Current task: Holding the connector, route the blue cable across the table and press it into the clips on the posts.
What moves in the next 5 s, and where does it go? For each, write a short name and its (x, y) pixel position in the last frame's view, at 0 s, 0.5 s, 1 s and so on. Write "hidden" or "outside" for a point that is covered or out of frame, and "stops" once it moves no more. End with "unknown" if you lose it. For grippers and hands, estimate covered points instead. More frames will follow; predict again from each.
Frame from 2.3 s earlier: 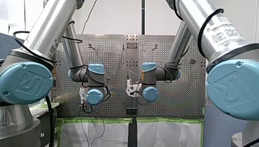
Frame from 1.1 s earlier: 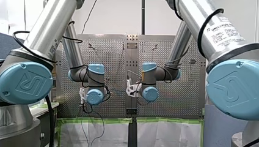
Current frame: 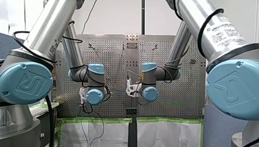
blue cable with connector: (96, 111) (96, 111) (96, 111) (96, 111) (96, 111) (96, 111) (95, 112) (94, 113) (92, 115) (91, 113) (89, 110)
robot's left gripper: (105, 89) (105, 89) (105, 89) (105, 89) (105, 89) (105, 89) (105, 89) (105, 89) (98, 95) (98, 93) (94, 85)
robot's right gripper: (138, 88) (138, 88) (138, 88) (138, 88) (138, 88) (138, 88) (135, 92) (135, 92) (135, 92) (134, 93) (125, 79)

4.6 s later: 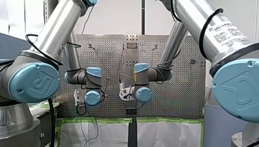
blue cable with connector: (91, 113) (88, 109) (85, 105) (85, 101) (85, 96) (82, 94) (77, 93) (74, 92) (74, 92) stops
robot's left gripper: (98, 92) (93, 84) (86, 75) (86, 68) (87, 58) (85, 52) (83, 49) (82, 46) stops
robot's right gripper: (132, 91) (124, 76) (120, 70) (116, 66) (114, 63) (113, 57) (113, 54) (111, 52) (111, 46) (110, 41) (109, 35)

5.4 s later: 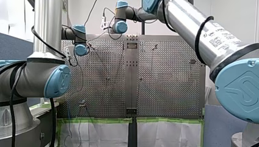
blue cable with connector: (77, 92) (76, 92) (75, 93) (75, 93) (75, 92) (73, 92) (74, 92) (75, 92) (77, 93) (80, 94) (83, 95)
robot's left gripper: (83, 47) (81, 49) (81, 50) (81, 49) (81, 46) (81, 47) (80, 49) (78, 52) (78, 50) (83, 53) (90, 42)
robot's right gripper: (110, 30) (106, 30) (104, 36) (107, 43) (111, 44) (112, 44) (114, 44) (113, 45) (112, 45) (110, 45) (110, 45)

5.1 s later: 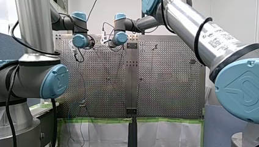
robot's left gripper: (92, 41) (95, 45) (98, 45) (100, 48) (98, 49) (96, 51) (93, 54) (94, 70) (99, 75) (101, 78) (101, 79)
robot's right gripper: (110, 45) (111, 45) (111, 45) (110, 45) (110, 45) (109, 48) (110, 56) (113, 64) (114, 73) (118, 81) (121, 80)

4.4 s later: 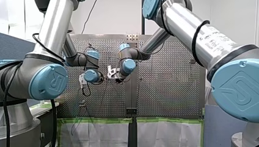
blue cable with connector: (81, 97) (82, 97) (82, 97) (82, 96) (81, 95) (83, 91) (85, 87) (87, 84) (88, 80) stops
robot's left gripper: (101, 78) (101, 79) (101, 77) (99, 79) (98, 82) (99, 81) (105, 76) (113, 77) (115, 78) stops
robot's right gripper: (117, 81) (120, 80) (123, 78) (124, 78) (125, 78) (127, 78) stops

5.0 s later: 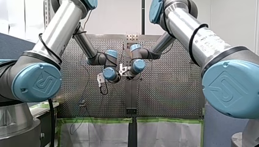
blue cable with connector: (89, 80) (89, 78) (88, 77) (89, 77) (90, 76) (90, 75) (89, 73) (84, 73) stops
robot's left gripper: (117, 78) (118, 82) (117, 81) (115, 76) (112, 70) (110, 60) (110, 48) (112, 44) (113, 46) (115, 47) (116, 49)
robot's right gripper: (128, 78) (128, 78) (127, 78) (127, 76) (127, 64) (128, 53) (129, 48) (131, 48) (132, 46) (135, 46) (138, 46)

